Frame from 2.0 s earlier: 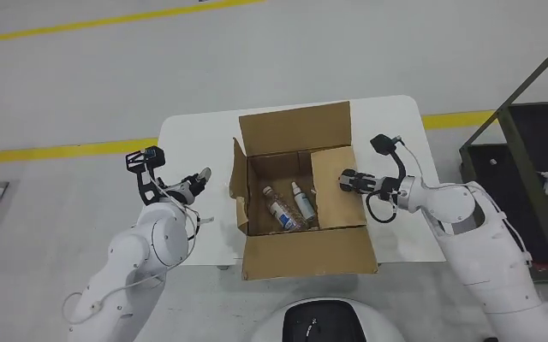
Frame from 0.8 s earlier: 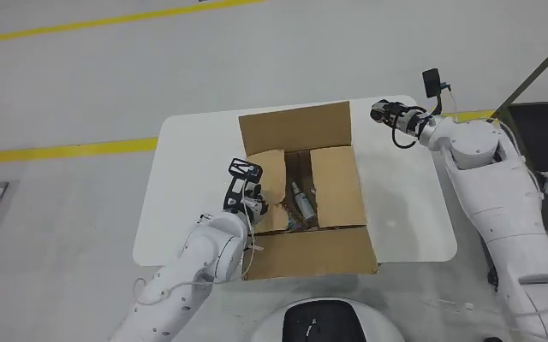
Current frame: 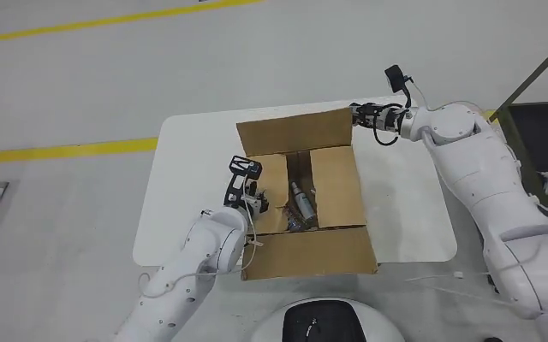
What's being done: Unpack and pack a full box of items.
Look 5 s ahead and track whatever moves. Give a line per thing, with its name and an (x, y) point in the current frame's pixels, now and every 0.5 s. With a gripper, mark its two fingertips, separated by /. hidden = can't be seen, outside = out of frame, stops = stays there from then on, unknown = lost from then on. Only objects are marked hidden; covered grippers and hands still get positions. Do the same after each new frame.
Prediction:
robot's left gripper: (251, 187)/(268, 193) (206, 179)/(257, 188) (200, 179)/(251, 187) (189, 198)/(236, 233) (199, 236)/(237, 275) (220, 214)/(260, 255) (217, 180)/(265, 207) (221, 178)/(267, 200) (217, 176)/(264, 197) (188, 204)/(236, 216) (217, 200)/(260, 212)
robot's right gripper: (343, 112)/(344, 113) (334, 133)/(334, 133) (330, 162)/(330, 162) (333, 169)/(334, 169) (330, 170)/(331, 170) (328, 169)/(328, 169) (334, 158)/(334, 158) (326, 167)/(326, 167) (315, 172)/(315, 172) stops

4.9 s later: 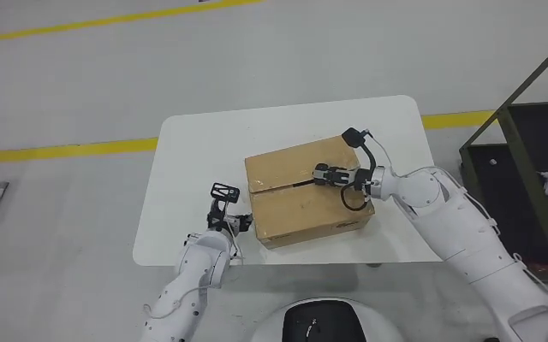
clear tape strip: (237, 198) (240, 200) (238, 197) (233, 192) (231, 186) (251, 170) (276, 165) (285, 164) (289, 164) stops
robot's left gripper: (213, 203)/(257, 215) (230, 196)/(256, 202) (239, 196)/(239, 196) (220, 190)/(225, 190) (197, 175)/(248, 182) (210, 148)/(267, 160) (256, 139)/(309, 163) (252, 147)/(306, 169) (196, 188)/(249, 196) (188, 192)/(241, 199) (188, 192)/(241, 199)
robot's right gripper: (312, 174)/(312, 174) (312, 174)/(312, 174) (311, 174)/(311, 174) (310, 175)/(310, 175) (309, 175)/(309, 175) (322, 164)/(322, 164) (374, 151)/(374, 151) (371, 149)/(376, 150) (323, 149)/(334, 140) (306, 155)/(322, 138) (303, 171)/(332, 128)

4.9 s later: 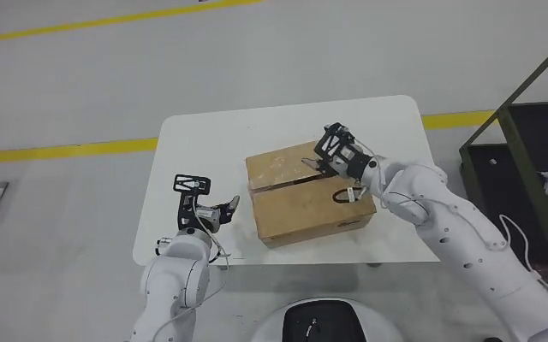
clear tape strip: (289, 164) (289, 164) (289, 164) (289, 165) (284, 164) (274, 162) (281, 168) (290, 174) (293, 177) (295, 179) (297, 181)
robot's left gripper: (188, 192)/(241, 199) (188, 192)/(241, 199) (188, 192)/(241, 199) (188, 192)/(241, 199) (188, 192)/(241, 199) (188, 192)/(241, 199) (188, 192)/(241, 199) (189, 192)/(242, 199) (207, 187)/(249, 194) (229, 188)/(229, 189) (247, 174)/(248, 174)
robot's right gripper: (302, 163)/(331, 128) (294, 178)/(313, 133) (286, 176)/(297, 140) (286, 162)/(287, 159) (280, 142)/(280, 142) (287, 139)/(287, 138) (298, 144)/(298, 144) (318, 154)/(318, 154) (324, 156)/(324, 156) (318, 161)/(319, 160) (322, 163)/(322, 163)

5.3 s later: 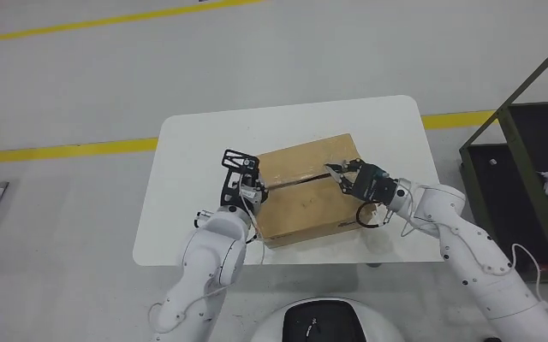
clear tape strip: (298, 180) (298, 180) (302, 181) (305, 181) stops
robot's left gripper: (259, 173)/(260, 173) (273, 178)/(273, 178) (276, 181)/(276, 181) (279, 183)/(280, 183) (282, 184)/(282, 184) (253, 171)/(296, 190) (189, 187)/(243, 192) (168, 194)/(222, 192) (177, 189)/(232, 192) (186, 185)/(240, 190) (190, 184)/(243, 189)
robot's right gripper: (325, 163)/(325, 163) (325, 164)/(325, 163) (326, 164)/(327, 163) (341, 167)/(353, 146) (372, 151)/(385, 136) (375, 138)/(375, 137) (311, 162)/(312, 161) (253, 182)/(253, 182) (275, 173)/(276, 172) (313, 165)/(313, 164) (361, 156)/(362, 156)

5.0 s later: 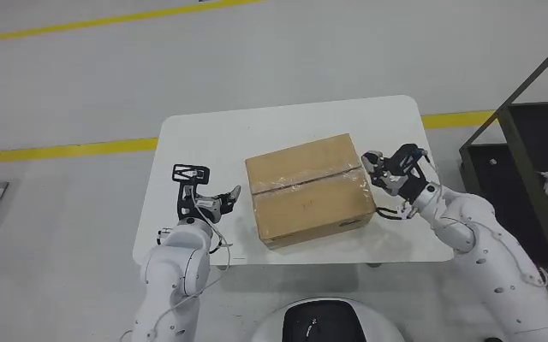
brown cardboard box: (310, 191) (310, 191) (310, 191) (310, 191) (310, 191) (310, 191) (310, 191) (310, 191) (307, 192) (292, 194) (289, 194)
clear tape strip: (308, 181) (308, 181) (308, 181) (308, 181) (308, 181) (308, 181) (308, 181) (308, 181) (305, 182) (292, 184) (289, 185)
robot's left gripper: (190, 184)/(243, 189) (170, 187)/(224, 186) (164, 193)/(219, 190) (172, 187)/(227, 187) (174, 186)/(229, 187) (163, 189)/(219, 186) (167, 190)/(222, 188) (174, 185)/(228, 185) (170, 183)/(226, 184) (169, 179)/(231, 182) (182, 192)/(249, 204)
robot's right gripper: (361, 156)/(362, 156) (297, 173)/(297, 172) (275, 181)/(275, 181) (319, 170)/(319, 169) (351, 158)/(351, 158) (276, 182)/(276, 182) (302, 173)/(302, 172) (356, 160)/(357, 159) (371, 178)/(371, 178) (371, 174)/(371, 174) (412, 170)/(415, 168)

